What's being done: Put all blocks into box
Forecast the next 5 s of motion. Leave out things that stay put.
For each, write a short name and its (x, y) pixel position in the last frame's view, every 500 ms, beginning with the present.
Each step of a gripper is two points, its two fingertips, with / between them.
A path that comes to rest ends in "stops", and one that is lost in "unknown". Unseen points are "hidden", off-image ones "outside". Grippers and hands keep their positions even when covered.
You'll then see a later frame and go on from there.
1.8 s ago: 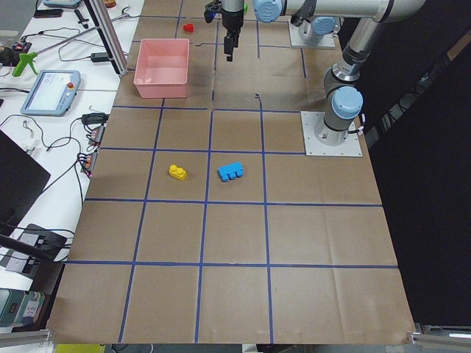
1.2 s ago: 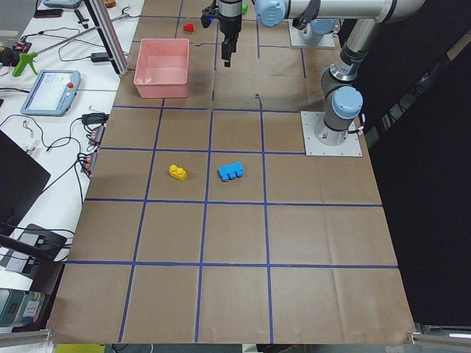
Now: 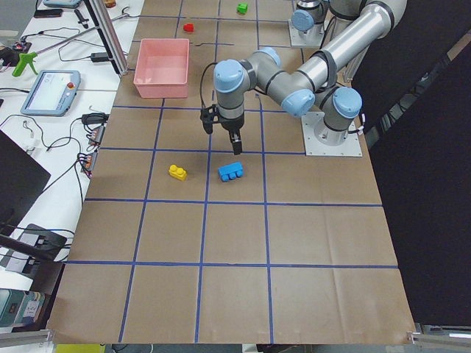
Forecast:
blue block: (230, 171) (230, 171) (230, 171) (230, 171) (230, 171) (230, 171) (228, 169) (225, 167) (222, 165) (199, 129) (175, 92)
robot's left gripper: (237, 161)/(232, 142) (234, 180)/(228, 161) (232, 182)/(226, 164) (228, 181)/(222, 163) (229, 181)/(223, 163) (232, 180)/(226, 163) (232, 180)/(227, 164) (231, 178)/(227, 167) (224, 173)/(219, 162) (198, 138)/(192, 128) (177, 92)/(169, 83)
robot's right gripper: outside outside (233, 1)/outside (237, 11)/(239, 4) (237, 13)/(239, 5) (238, 13)/(240, 5) (241, 15)/(243, 7) (242, 15)/(243, 8) (241, 14)/(243, 8) (232, 2)/outside outside

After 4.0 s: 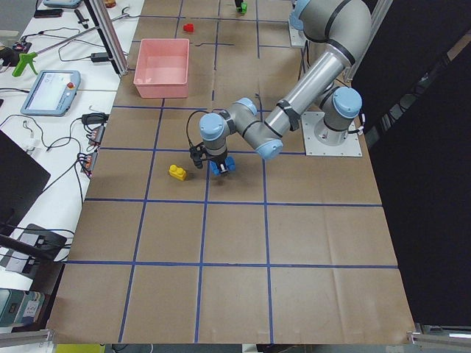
blue block: (222, 165) (199, 129) (175, 92) (162, 68) (168, 72) (174, 76) hidden hidden (174, 76) stops
green block: (241, 7) hidden hidden hidden hidden hidden (177, 17) (176, 36) (174, 65) stops
robot's left gripper: (224, 173)/(219, 162) (198, 138)/(192, 128) (177, 92)/(169, 83) (165, 66)/(156, 58) (169, 65)/(157, 54) (170, 79)/(160, 67) (175, 110)/(174, 95) (179, 145)/(188, 130) (174, 167)/(187, 153) (171, 172)/(186, 160) (170, 176)/(185, 163)
robot's right gripper: (241, 14)/(243, 8) (232, 2)/outside outside outside outside (196, 1)/outside (181, 16)/(180, 9) (173, 49)/(173, 41) (171, 57)/(172, 48) (172, 39)/(173, 28) (171, 8)/outside

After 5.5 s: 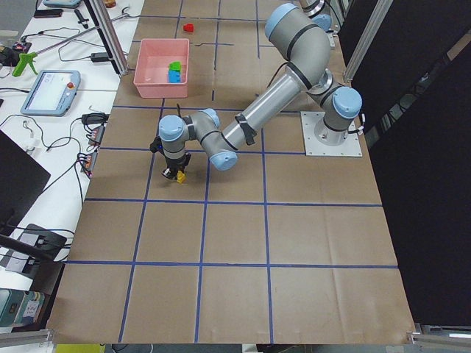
yellow block: (177, 175) (170, 163) (161, 128) (152, 80) (155, 71) (160, 79) stops
red block: (188, 28) (188, 28) hidden hidden hidden hidden (184, 21) hidden hidden (168, 36) (167, 46)
robot's left gripper: (176, 178)/(182, 173) (170, 168)/(174, 162) (159, 124)/(161, 118) (154, 79)/(152, 73) (155, 60)/(151, 53) (159, 64)/(151, 51) (162, 78)/(155, 61) (175, 80)/(175, 65) (197, 69)/(198, 54) (220, 62)/(224, 47) (224, 61)/(228, 47)
robot's right gripper: (174, 2)/outside (177, 18)/(179, 9) (183, 31)/(184, 22) (187, 34)/(188, 26) (187, 34)/(188, 28) (188, 34)/(188, 30) (184, 28)/(185, 25) (175, 10)/(176, 6) (169, 20)/(171, 16) (165, 44)/(167, 41) (164, 51)/(168, 44)

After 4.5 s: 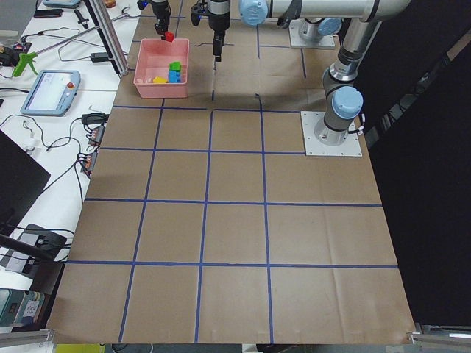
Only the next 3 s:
red block: (168, 36) (167, 46) (167, 56) stops
robot's right gripper: (165, 44)/(167, 41) (164, 51)/(168, 44) (168, 39)/(173, 29) (177, 13)/(180, 3) outside outside outside

